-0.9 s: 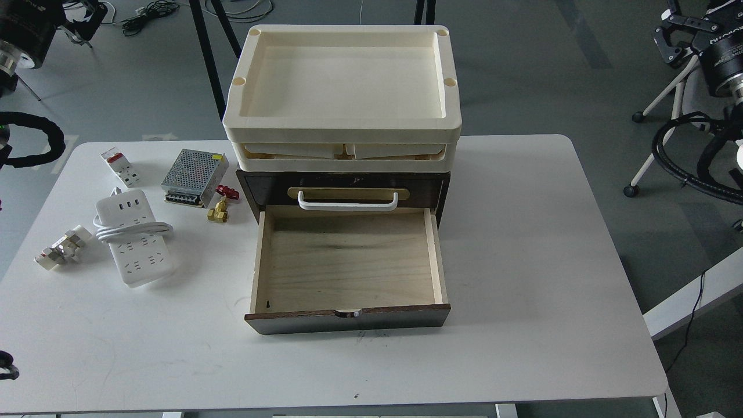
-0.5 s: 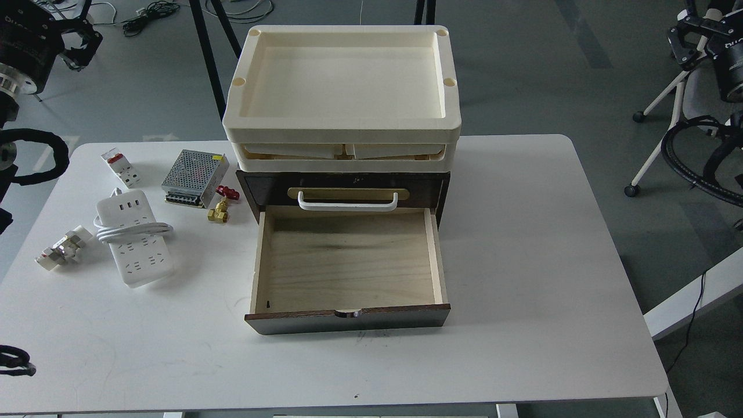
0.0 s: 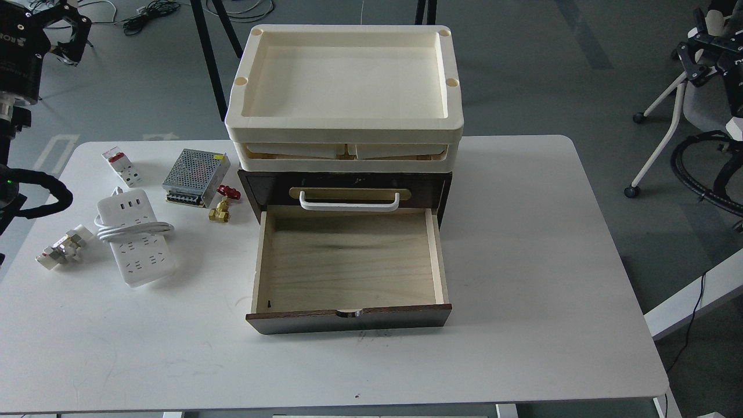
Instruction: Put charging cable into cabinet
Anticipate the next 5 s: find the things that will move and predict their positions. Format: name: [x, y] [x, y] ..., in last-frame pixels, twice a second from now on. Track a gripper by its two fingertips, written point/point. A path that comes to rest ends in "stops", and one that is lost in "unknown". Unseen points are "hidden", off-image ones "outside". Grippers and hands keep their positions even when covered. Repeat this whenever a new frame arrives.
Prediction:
white power strip with wrapped cable: [134, 237] [134, 237] [134, 237] [134, 237] [134, 237] [134, 237] [134, 237] [134, 237] [134, 237] [140, 236] [106, 210]
robot's left gripper: outside outside [144, 225]/[105, 193] [178, 224]/[142, 202] [160, 224]/[123, 205] [160, 225]/[125, 206] [144, 233]/[109, 213] [145, 230]/[118, 213] [145, 232]/[127, 220] [143, 219]/[143, 219] [102, 185]/[102, 185]
robot's right gripper: outside/[705, 8] outside/[727, 21] outside outside/[742, 43] outside/[739, 61] outside/[739, 72] outside/[742, 76] outside/[738, 83] outside outside outside

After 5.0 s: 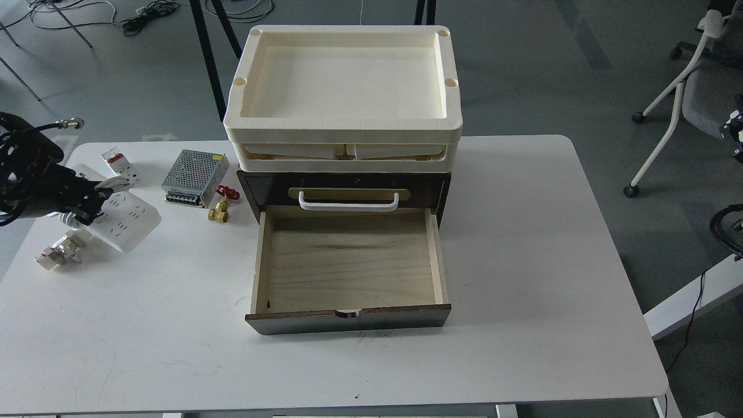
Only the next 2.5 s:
white power strip with wrapped cable: [104, 209] [173, 278] [287, 254] [329, 250] [342, 263] [356, 276]
robot's left gripper: [100, 187]/[100, 187] [158, 245]/[158, 245] [305, 215]/[305, 215] [310, 220]/[310, 220] [303, 230]/[301, 231] [311, 224]/[293, 236]

